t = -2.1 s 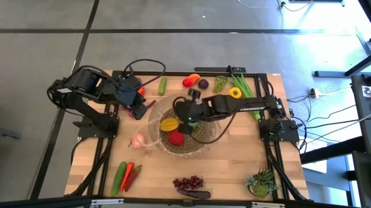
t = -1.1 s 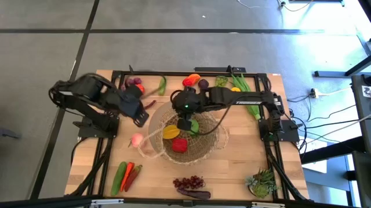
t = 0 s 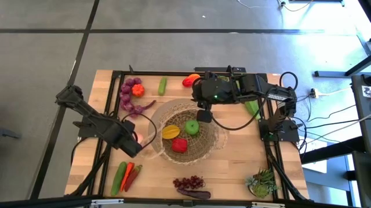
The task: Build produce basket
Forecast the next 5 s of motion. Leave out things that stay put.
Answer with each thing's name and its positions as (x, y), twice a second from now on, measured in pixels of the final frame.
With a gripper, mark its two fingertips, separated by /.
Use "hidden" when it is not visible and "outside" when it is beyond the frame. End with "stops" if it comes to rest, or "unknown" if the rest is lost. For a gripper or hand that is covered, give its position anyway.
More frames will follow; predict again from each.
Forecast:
robot's left gripper: (119, 139)/(122, 141) (122, 138)/(124, 140) (126, 136)/(128, 138) (128, 137)/(130, 138) (131, 136)/(133, 138) (132, 136)/(134, 138) (134, 137)/(136, 139) (137, 140)/(139, 142) (139, 142)/(141, 144) (141, 144)/(142, 146) (142, 145)/(143, 146)

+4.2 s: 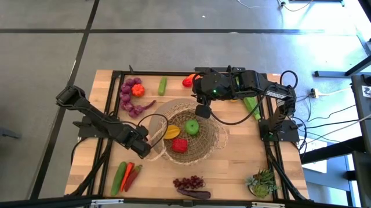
pink peach: (141, 138) hidden hidden hidden hidden hidden hidden (149, 125) (155, 114) (172, 119) (181, 127)
robot's left gripper: (139, 143)/(141, 145) (141, 145)/(143, 146) (142, 145)/(143, 146) (143, 146)/(143, 146) (142, 146)/(142, 146) (139, 143)/(139, 143) (131, 137)/(131, 137) (142, 128)/(142, 128) (149, 113)/(149, 113) (167, 118)/(167, 118) (179, 125)/(179, 125)
robot's right gripper: (192, 96)/(193, 91) (192, 96)/(193, 91) (192, 96)/(193, 91) (192, 95)/(193, 90) (192, 95)/(193, 90) (192, 95)/(193, 90) (194, 94)/(195, 90) (196, 95)/(197, 90) (196, 95)/(197, 90) (200, 94)/(201, 90) (211, 93)/(212, 88)

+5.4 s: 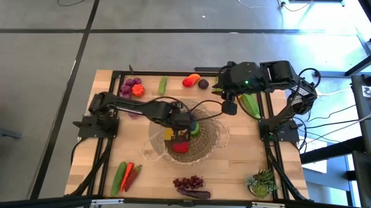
green apple: (192, 127) (201, 126) (199, 135) (194, 139) stops
robot's left gripper: (184, 124)/(184, 124) (183, 123)/(183, 123) (184, 124)/(184, 124) (184, 126)/(184, 126) (185, 125)/(185, 128) (184, 122)/(184, 125) (181, 113)/(182, 116) (178, 109)/(179, 112) (175, 101)/(176, 105) (174, 105)/(175, 108) (174, 107)/(175, 110)
robot's right gripper: (212, 93)/(213, 88) (212, 93)/(213, 88) (212, 93)/(213, 88) (212, 93)/(213, 88) (212, 93)/(213, 88) (225, 92)/(225, 87) (237, 93)/(239, 89) (244, 92)/(247, 90) (238, 92)/(241, 90) (234, 94)/(237, 92) (235, 93)/(236, 92)

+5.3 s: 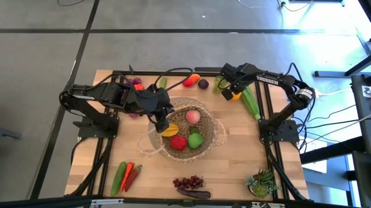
yellow bell pepper: (234, 92) (235, 83) (221, 87) (204, 110) (190, 128) (184, 127) stops
robot's left gripper: (174, 107)/(175, 110) (173, 107)/(175, 110) (173, 102)/(174, 105) (173, 96)/(174, 100) (171, 102)/(172, 105) (170, 106)/(171, 110) (170, 106)/(171, 110) (170, 106)/(171, 110) (170, 107)/(171, 110) (163, 108)/(164, 111) (148, 111)/(150, 114)
robot's right gripper: (236, 91)/(236, 91) (238, 82)/(238, 82) (229, 80)/(230, 80) (211, 110)/(211, 109) (194, 130)/(194, 129) (187, 124)/(187, 124) (188, 124)/(188, 123) (188, 126)/(189, 122) (185, 121)/(185, 117) (207, 90)/(209, 86) (221, 91)/(222, 87)

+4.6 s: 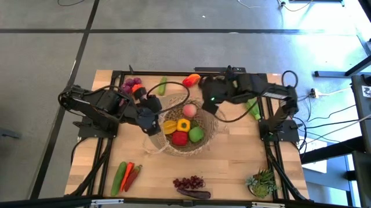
woven basket: (187, 125) (187, 125) (186, 128) (184, 132) stops
pink peach: (190, 110) (190, 110) (190, 114) (191, 119) stops
yellow bell pepper: (184, 125) (184, 125) (182, 128) (179, 132) stops
green apple: (196, 135) (196, 135) (194, 138) (192, 143) stops
red bell pepper: (180, 138) (180, 138) (177, 140) (172, 143) stops
robot's left gripper: (160, 107)/(161, 111) (147, 113)/(148, 116) (145, 116)/(147, 119) (143, 121)/(145, 123) (139, 115)/(141, 117) (139, 100)/(142, 101) (137, 90)/(139, 92) (139, 87)/(141, 88) (141, 83)/(144, 85) stops
robot's right gripper: (210, 89)/(212, 85) (216, 94)/(217, 91) (209, 113)/(210, 109) (213, 108)/(213, 105) (224, 93)/(225, 89) (237, 83)/(240, 80) (238, 84)/(241, 82) (236, 84)/(239, 82) (237, 85)/(240, 84) (236, 85)/(241, 82) (237, 88)/(241, 85)

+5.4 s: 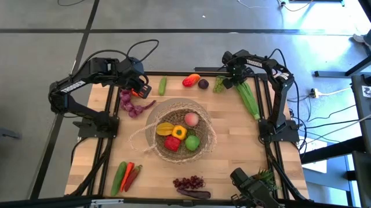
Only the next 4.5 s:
green leafy stalk vegetable: (246, 96) (243, 92) (239, 88) (234, 65) (213, 54) (198, 49) (195, 54) (190, 61) (180, 75) (169, 94)
robot's left gripper: (141, 83)/(144, 85) (141, 83)/(144, 85) (141, 83)/(144, 85) (141, 83)/(144, 85) (148, 79)/(150, 81) (161, 66)/(162, 69) (172, 41)/(174, 44) (170, 45)/(172, 48) (155, 55)/(156, 58) (150, 79)/(150, 83)
robot's right gripper: (238, 86)/(240, 85) (237, 85)/(237, 85) (236, 74)/(236, 74) (232, 49)/(232, 49) (213, 35)/(213, 35) (200, 44)/(200, 44) (197, 52)/(197, 52) (191, 60)/(191, 60) (183, 75)/(183, 75) (169, 97)/(169, 97)

